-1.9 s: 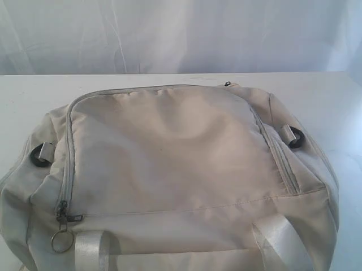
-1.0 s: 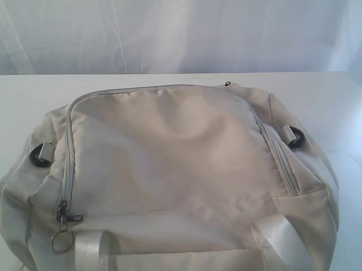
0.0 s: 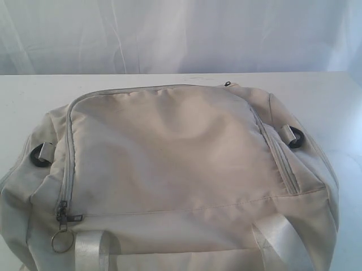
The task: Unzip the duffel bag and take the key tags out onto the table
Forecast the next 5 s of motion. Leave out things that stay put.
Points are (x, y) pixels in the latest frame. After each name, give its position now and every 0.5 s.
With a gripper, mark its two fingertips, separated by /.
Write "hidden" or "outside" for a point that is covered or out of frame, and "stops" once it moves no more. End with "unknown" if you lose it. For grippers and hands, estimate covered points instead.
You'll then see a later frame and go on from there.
robot's right gripper: outside outside (315, 151)/(315, 151) (230, 136)/(230, 136) (66, 220)/(68, 218) (31, 255)/(60, 227) (48, 250)/(82, 219) (51, 256)/(76, 234) (64, 246)/(65, 245) (65, 234)/(65, 233) (61, 180)/(62, 179)

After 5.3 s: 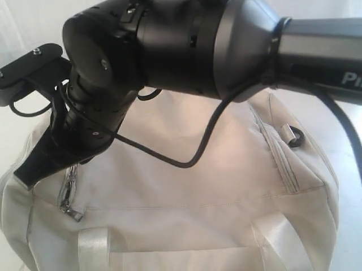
robot's left gripper: outside outside/(15, 186) (17, 174)/(48, 173) (35, 179)/(39, 179) (35, 180)/(40, 181) (35, 178)/(40, 178) (36, 179)/(41, 180) (36, 179)/(41, 180) (37, 173)/(41, 173) (17, 146)/(48, 153) (66, 66)/(88, 69)
robot's right gripper: (72, 157)/(72, 156) (77, 127)/(77, 126) (65, 118)/(66, 118) (70, 111)/(71, 110) (73, 90)/(74, 89) (102, 75)/(103, 75) (123, 78)/(124, 78) (144, 79)/(145, 79) (159, 86)/(159, 86) (157, 87)/(158, 87) (155, 88)/(155, 88)

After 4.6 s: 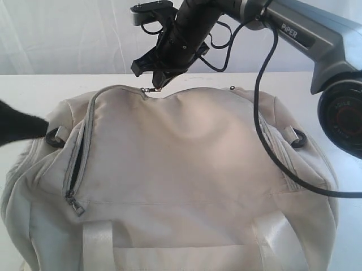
robot's left gripper: (15, 122)/(45, 128) (82, 69)/(102, 73) (113, 89)/(125, 100) (111, 97)/(114, 100) (110, 96)/(113, 99) (109, 97)/(112, 99) (109, 98)/(112, 100) (134, 61)/(149, 73) (210, 70)/(223, 89) (205, 72)/(217, 98) (206, 89)/(208, 92)
robot's right gripper: (155, 87)/(156, 87) (155, 88)/(155, 88) (154, 87)/(154, 87) (161, 85)/(161, 85) (191, 66)/(191, 66) (227, 67)/(227, 67) (267, 87)/(268, 87) (250, 82)/(251, 82) (248, 92)/(249, 92) (251, 92)/(251, 92) (253, 88)/(253, 88)

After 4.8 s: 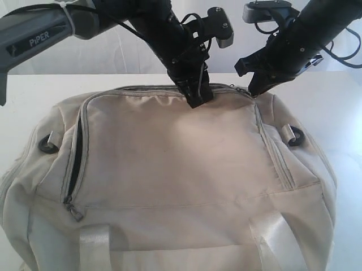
robot's left gripper: (207, 86)/(212, 97) (201, 80)/(203, 84) (197, 84)/(199, 87) (199, 83)/(201, 86) (189, 76)/(191, 79) (182, 75)/(184, 77) (188, 76)/(190, 78) (192, 70)/(194, 72) (195, 73)/(197, 75) (200, 73)/(203, 75) (197, 77)/(200, 78)
robot's right gripper: (251, 92)/(251, 92) (259, 80)/(260, 80) (269, 87)/(270, 87) (281, 85)/(282, 85) (273, 100)/(274, 100) (275, 95)/(275, 95) (282, 109)/(283, 109) (257, 103)/(258, 103) (249, 115)/(250, 115) (261, 128)/(261, 128) (265, 123)/(265, 123)

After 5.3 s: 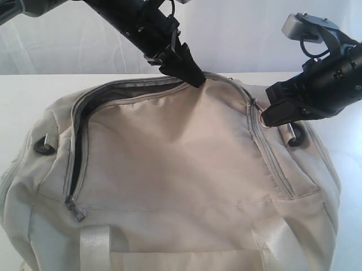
robot's left gripper: (192, 73)/(205, 83) (232, 75)/(241, 99) (233, 76)/(239, 96) (232, 85)/(236, 104) (232, 95)/(233, 97) (233, 80)/(235, 106) (231, 98)/(231, 107) (232, 88)/(232, 92) (230, 89)/(231, 92) (247, 94)/(248, 97) (256, 79)/(257, 82)
robot's right gripper: (265, 122)/(266, 122) (266, 117)/(266, 117) (266, 117)/(266, 117) (266, 117)/(266, 116) (265, 117)/(266, 117) (265, 116)/(266, 116) (265, 117)/(266, 117) (264, 137)/(265, 137) (280, 129)/(281, 129) (279, 129)/(280, 129) (277, 144)/(278, 144)

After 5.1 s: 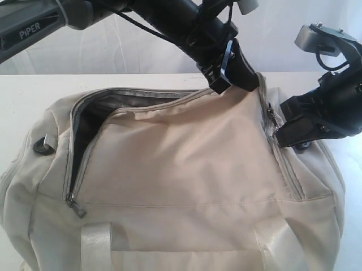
robot's left gripper: (256, 79)/(257, 82) (242, 75)/(244, 77) (241, 74)/(243, 77) (239, 75)/(241, 78) (236, 75)/(237, 78) (202, 64)/(213, 82) (176, 95)/(187, 114) (172, 96)/(182, 117) (176, 94)/(185, 115) (175, 116)/(178, 125) (180, 100)/(181, 102)
robot's right gripper: (278, 144)/(279, 144) (289, 159)/(290, 159) (319, 193)/(320, 193) (330, 216)/(331, 215) (314, 226)/(346, 214) (306, 166)/(344, 156) (306, 165)/(344, 156) (306, 165)/(344, 156) (305, 163)/(344, 153) stops

